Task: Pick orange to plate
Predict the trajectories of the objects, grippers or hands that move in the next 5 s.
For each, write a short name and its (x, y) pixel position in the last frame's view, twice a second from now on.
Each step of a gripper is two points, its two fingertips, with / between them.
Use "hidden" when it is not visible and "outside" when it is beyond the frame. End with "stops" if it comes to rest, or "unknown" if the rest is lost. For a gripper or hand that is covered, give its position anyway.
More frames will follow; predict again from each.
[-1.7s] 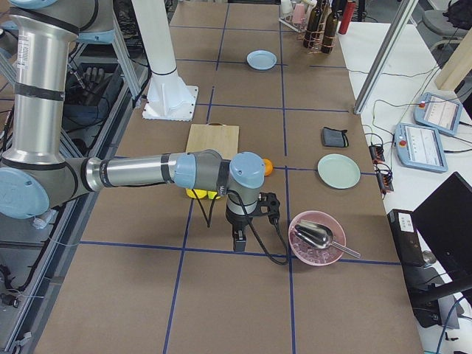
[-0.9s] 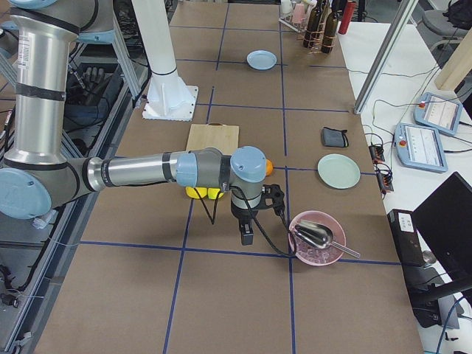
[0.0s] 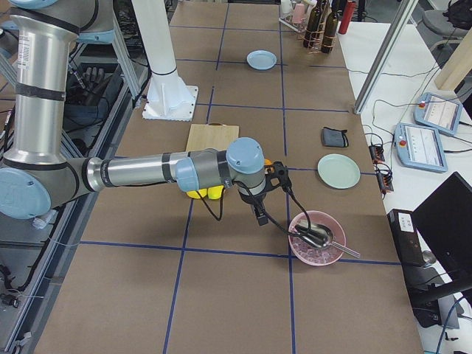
light blue plate: (262, 60) (262, 60) (262, 60) (262, 60) (263, 62) (266, 68) (270, 74) (267, 86) (264, 97) (262, 106) (262, 106)
robot's left gripper: (284, 1)/(276, 7) (271, 32)/(267, 37) (263, 48)/(263, 51) (262, 51)/(262, 54) (261, 55)/(261, 55) (260, 56)/(260, 56) (270, 66)/(270, 66) (268, 88)/(268, 88) (264, 96)/(264, 97) (265, 89)/(263, 94) (279, 51)/(272, 59)

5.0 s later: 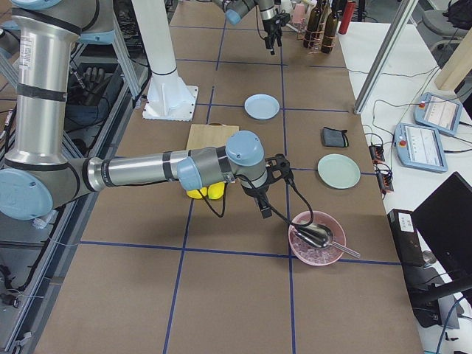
orange: hidden hidden hidden hidden (264, 167) (264, 167) (264, 167) (264, 164) (263, 137) (262, 118) (262, 109)
robot's left gripper: (279, 51)/(272, 59) (282, 14)/(276, 20) outside outside stops
robot's right gripper: (257, 189)/(266, 213) (259, 183)/(267, 206) (267, 165)/(275, 186) (267, 155)/(272, 173) (266, 150)/(270, 165) (265, 155)/(268, 169) (264, 160)/(267, 174) (265, 158)/(269, 170) (266, 131)/(268, 142) (262, 102)/(261, 111) (263, 97)/(262, 105)

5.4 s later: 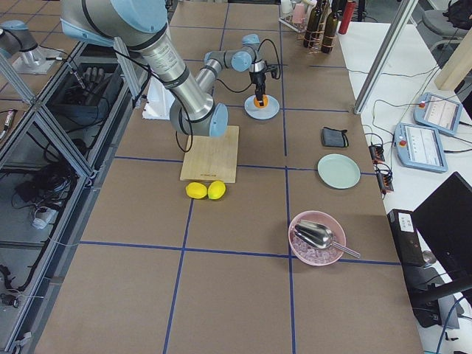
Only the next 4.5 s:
robot's right gripper: (264, 100)/(262, 107) (265, 103)/(264, 109) (267, 96)/(266, 105) (272, 92)/(272, 103) (274, 114)/(281, 127) (267, 167)/(277, 185) (244, 209)/(249, 233) (236, 217)/(238, 242) stops

